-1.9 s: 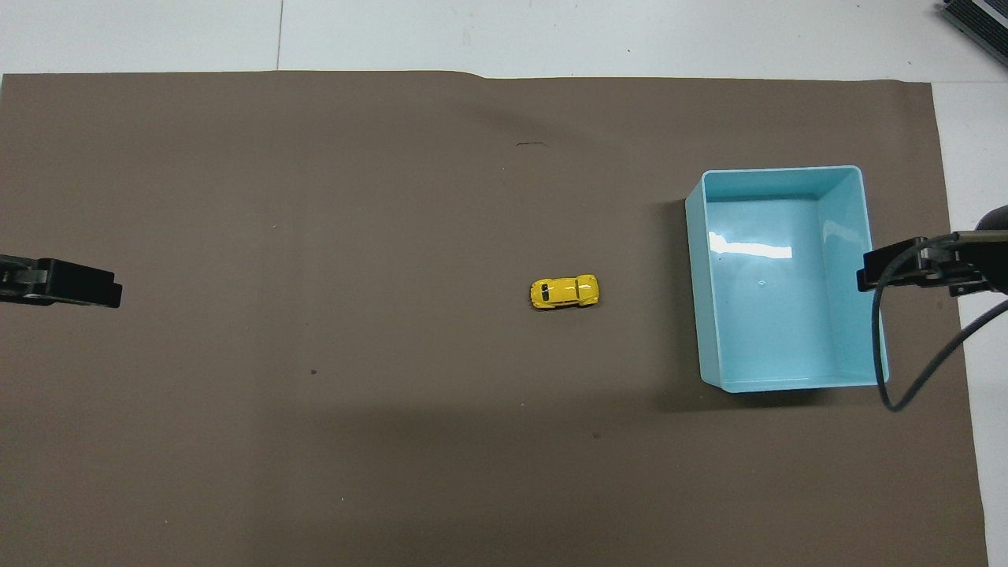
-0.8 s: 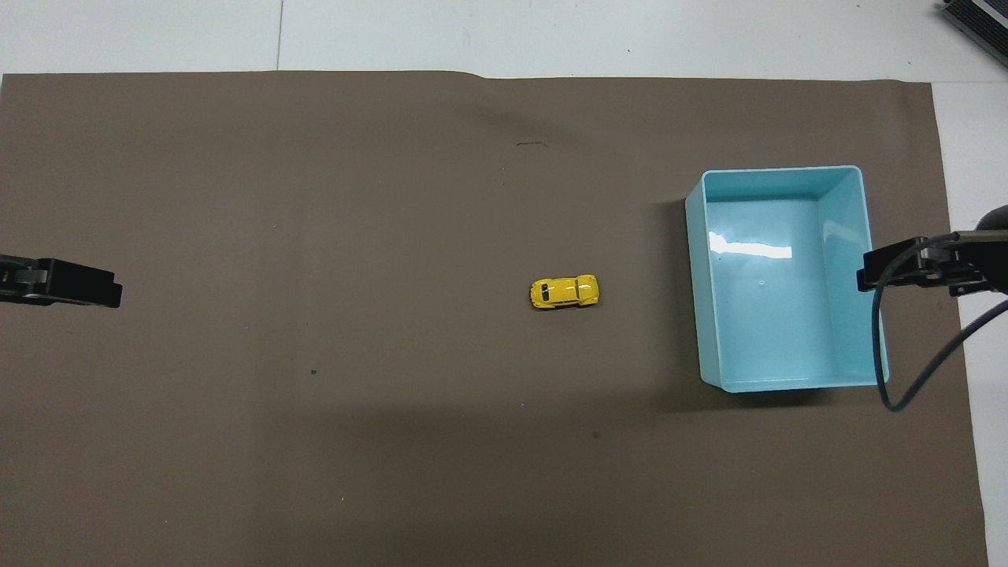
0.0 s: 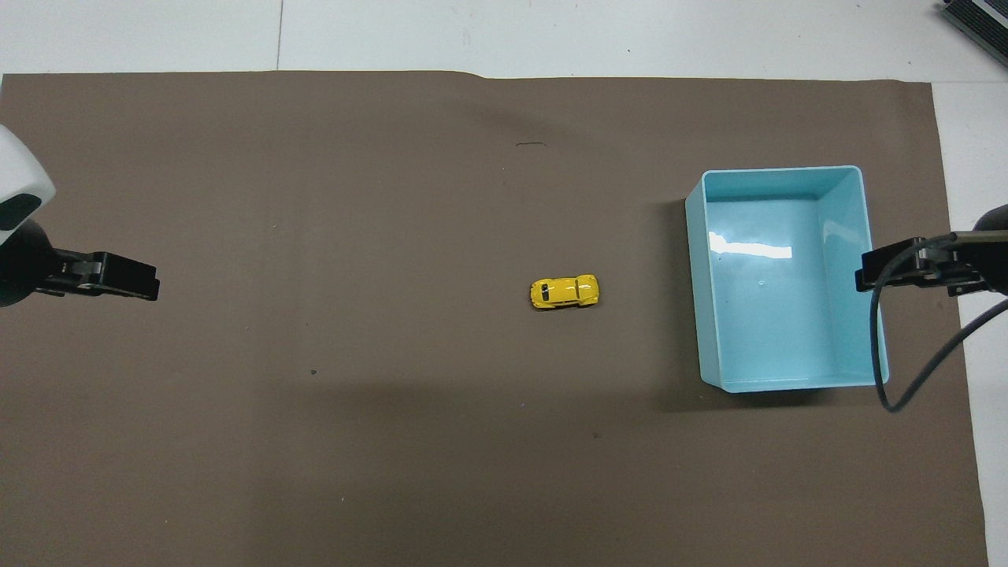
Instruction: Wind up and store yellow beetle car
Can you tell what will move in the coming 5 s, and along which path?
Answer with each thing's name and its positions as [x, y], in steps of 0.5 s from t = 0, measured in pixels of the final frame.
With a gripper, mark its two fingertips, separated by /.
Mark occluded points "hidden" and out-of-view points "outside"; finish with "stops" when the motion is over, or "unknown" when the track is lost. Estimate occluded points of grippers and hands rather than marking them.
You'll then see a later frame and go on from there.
robot's left gripper: [148, 288]/[59, 285] [184, 280]/[99, 286] [214, 266]/[137, 298] [244, 252]/[187, 311] [280, 227]/[258, 300] [334, 225]/[326, 296] [398, 222]/[399, 288] [459, 230]/[463, 292] [506, 235]/[512, 297] [538, 250]/[546, 306] [552, 257]/[561, 312]

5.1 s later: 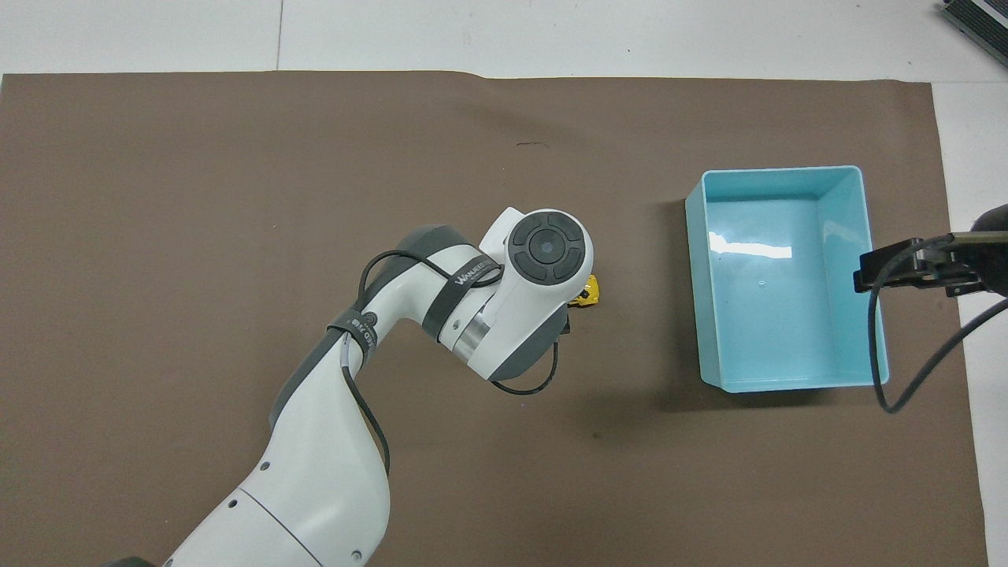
yellow beetle toy car: [564, 291] [564, 291] [564, 291] [562, 291] [546, 291] [519, 290] [479, 288] [454, 284] [532, 285] [653, 288] [660, 287]
robot's left gripper: [554, 256]/[563, 311] [554, 256]/[564, 311] [554, 260]/[563, 312] [557, 277]/[561, 299] [535, 277]/[538, 300] [476, 273]/[477, 296] [431, 268]/[433, 291] [418, 244]/[422, 298] [410, 237]/[414, 294] [390, 215]/[389, 274] [357, 192]/[348, 255]

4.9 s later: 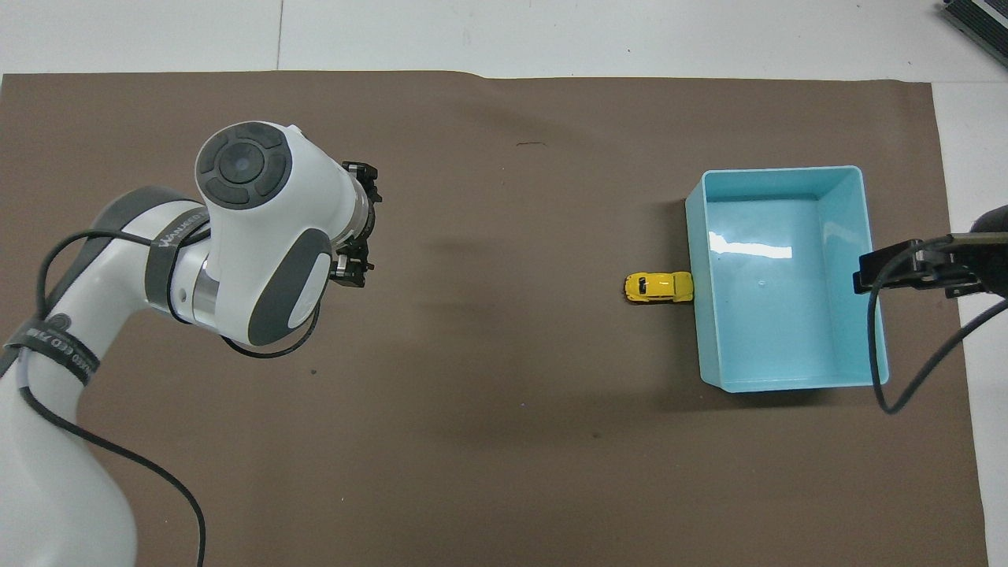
yellow beetle toy car: [660, 287] [660, 287] [660, 287] [660, 287] [660, 287] [660, 287] [657, 282] [649, 264] [685, 259] [744, 262] [797, 285]
robot's left gripper: [362, 195]/[354, 258] [316, 185]/[292, 249] [288, 184]/[246, 240] [246, 209]/[178, 240] [212, 239]/[136, 244] [158, 254]/[72, 247] [119, 266]/[24, 258] [111, 266]/[13, 257] [112, 263]/[14, 261] [111, 265]/[12, 264] [106, 266]/[7, 267]
robot's right gripper: [946, 287]/[860, 283] [932, 291]/[848, 292] [844, 265]/[772, 292] [739, 237]/[688, 281] [686, 236]/[658, 287] [660, 257]/[645, 309] [654, 271]/[646, 299] [640, 250]/[632, 279] [676, 247]/[663, 279] [763, 253]/[743, 280] [811, 273]/[781, 289]

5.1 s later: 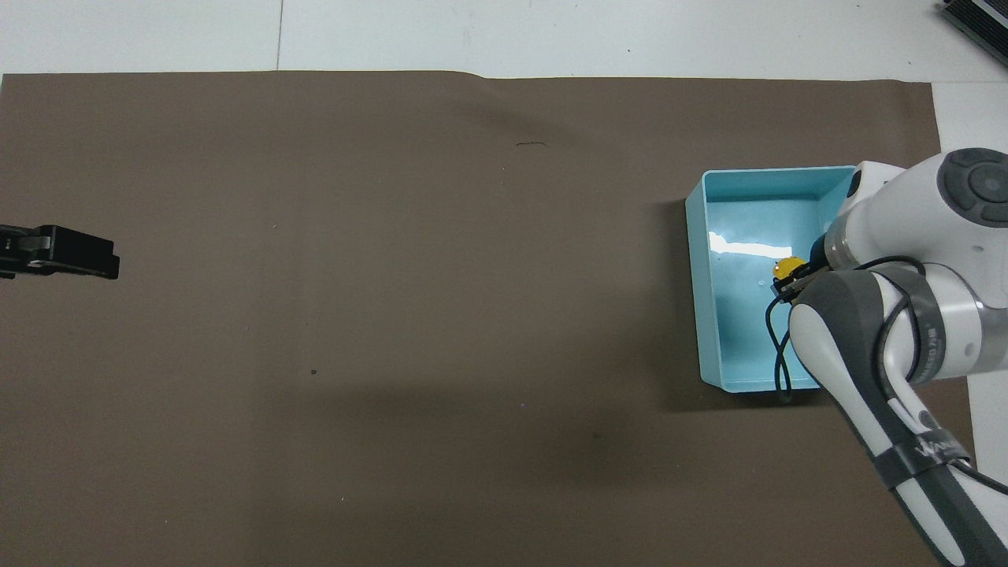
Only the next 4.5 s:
yellow beetle toy car: [805, 288] hidden hidden [784, 337] stops
robot's right gripper: [814, 277]/[783, 292] [813, 302]/[779, 307] [798, 310]/[766, 311] [798, 309]/[758, 309] [813, 303]/[755, 301] [834, 284]/[771, 281] [879, 258]/[809, 254] [940, 286]/[860, 279] [961, 272]/[878, 265] [961, 262]/[879, 255]

